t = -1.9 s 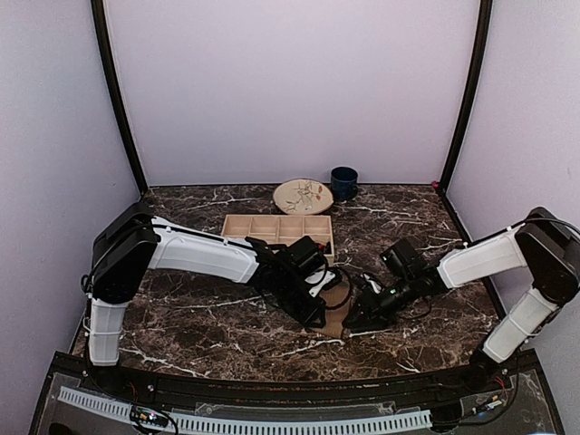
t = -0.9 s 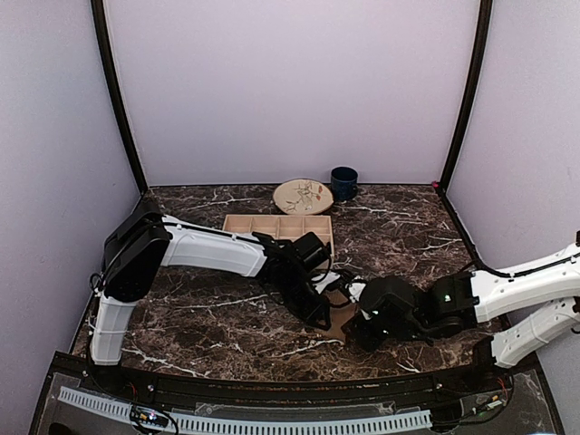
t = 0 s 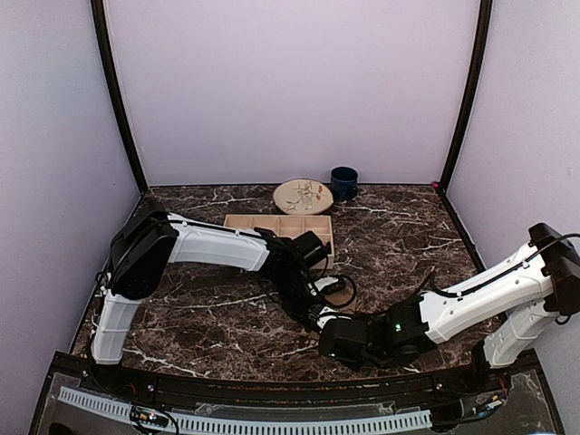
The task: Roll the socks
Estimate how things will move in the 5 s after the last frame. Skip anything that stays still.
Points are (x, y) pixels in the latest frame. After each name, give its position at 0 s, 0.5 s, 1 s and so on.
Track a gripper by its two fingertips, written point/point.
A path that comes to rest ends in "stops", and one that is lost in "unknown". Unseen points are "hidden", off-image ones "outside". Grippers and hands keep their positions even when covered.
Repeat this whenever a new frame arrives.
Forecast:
robot's left gripper: (319, 332)/(323, 334) (319, 334)/(322, 335) (318, 335)/(321, 336) (317, 335)/(321, 336) (315, 332)/(320, 334) (310, 327)/(318, 328) (305, 324)/(314, 325) (293, 313)/(303, 314) (286, 313)/(295, 314) (295, 320)/(304, 324) (305, 320)/(313, 325)
robot's right gripper: (333, 346)/(348, 326) (333, 349)/(347, 328) (334, 348)/(346, 329) (334, 345)/(342, 332) (333, 341)/(335, 338) (329, 345)/(331, 343) (331, 344)/(333, 342) (331, 348)/(333, 346) stops

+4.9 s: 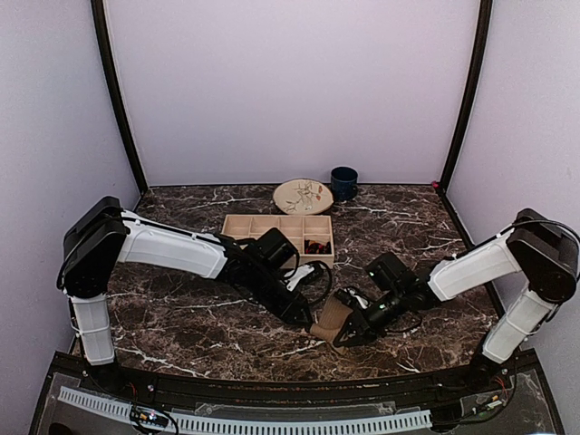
brown sock: (333, 320) (335, 322) (335, 322) (336, 322) (337, 323) (338, 323) (339, 322) (342, 320) (345, 319) stops
robot's left gripper: (303, 320)/(311, 324) (315, 323)/(322, 328) (312, 329)/(319, 334) (313, 337)/(320, 342) (317, 337)/(322, 341) (320, 338)/(323, 341) (323, 340)/(325, 341) (326, 337)/(328, 338) stops
robot's right gripper: (336, 344)/(337, 345) (336, 347)/(337, 347) (337, 348)/(338, 349) (336, 348)/(338, 349) (337, 349)/(338, 349) (337, 349)/(338, 350) (332, 348)/(336, 350) (332, 345)/(339, 347) (337, 343)/(346, 345) (344, 342)/(356, 342) (357, 331)/(370, 327)

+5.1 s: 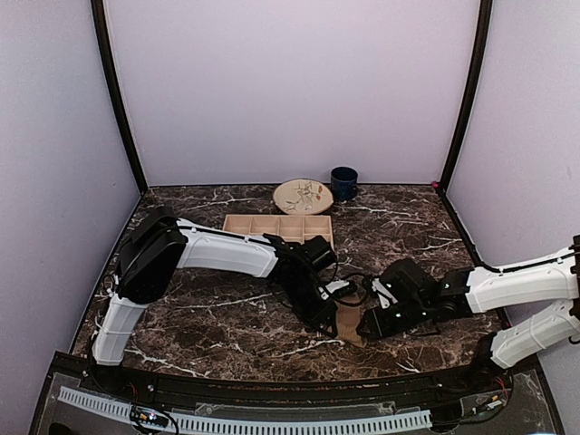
brown sock: (349, 320) (349, 322) (348, 323) hidden hidden hidden hidden (344, 319) (342, 319) (341, 319) (329, 329)
robot's left gripper: (331, 337)/(332, 338) (330, 341)/(332, 342) (328, 343)/(329, 343) (325, 343)/(326, 343) (325, 344)/(326, 344) (325, 344)/(326, 345) (324, 344)/(325, 344) (324, 344)/(325, 344) (323, 344)/(325, 344) (320, 343)/(325, 344) (313, 332)/(322, 333)
robot's right gripper: (358, 330)/(371, 327) (349, 337)/(365, 324) (343, 351)/(358, 333) (339, 352)/(352, 334) (329, 345)/(343, 326) (329, 346)/(342, 327) (333, 347)/(346, 327) (334, 355)/(346, 337) (337, 353)/(345, 342) (336, 351)/(337, 348) (324, 357)/(326, 355)

